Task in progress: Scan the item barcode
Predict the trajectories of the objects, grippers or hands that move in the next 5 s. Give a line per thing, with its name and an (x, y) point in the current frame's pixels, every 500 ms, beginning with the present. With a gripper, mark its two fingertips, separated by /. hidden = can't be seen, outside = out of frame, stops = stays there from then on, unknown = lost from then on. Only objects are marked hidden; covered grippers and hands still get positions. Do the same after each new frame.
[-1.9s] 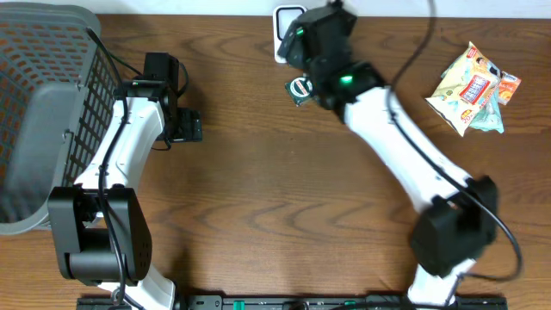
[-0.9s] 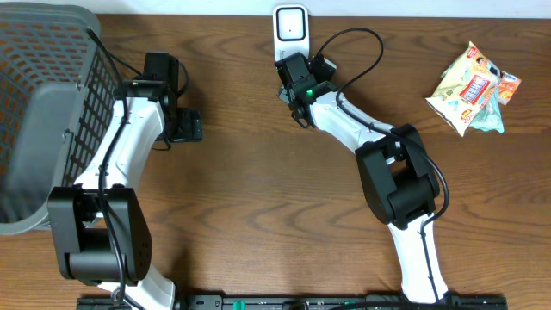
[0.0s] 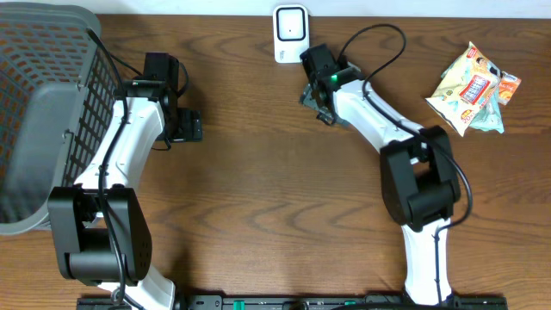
small dark green packet with round white label: (316, 98) (326, 99) (357, 100) (409, 115) (433, 122) stops
robot's right gripper: (314, 96)/(342, 112) (322, 103)/(336, 111) (370, 77)/(386, 86) (447, 80)/(483, 104) (440, 98)/(480, 125) (417, 153)/(467, 170) (417, 211)/(463, 236) (430, 189)/(477, 215) (423, 165)/(469, 179) (415, 170)/(460, 177) (409, 168)/(453, 173)

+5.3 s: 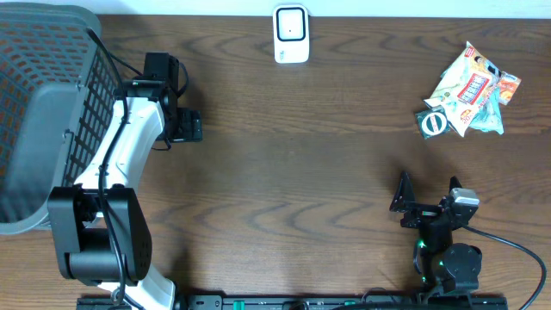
robot's left gripper: (149, 137)/(190, 134) (149, 137)/(190, 134) (149, 137)/(190, 134) (149, 137)/(190, 134) (149, 137)/(190, 134) (138, 125)/(182, 121) (113, 127)/(163, 121) (136, 135)/(186, 138) (141, 164)/(191, 170) (140, 164)/(190, 168) (145, 172)/(192, 175)

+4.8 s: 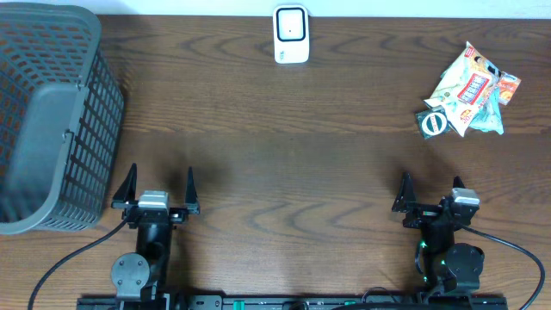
robot's left gripper: (138, 165)/(188, 168) (146, 176)/(192, 177) stops

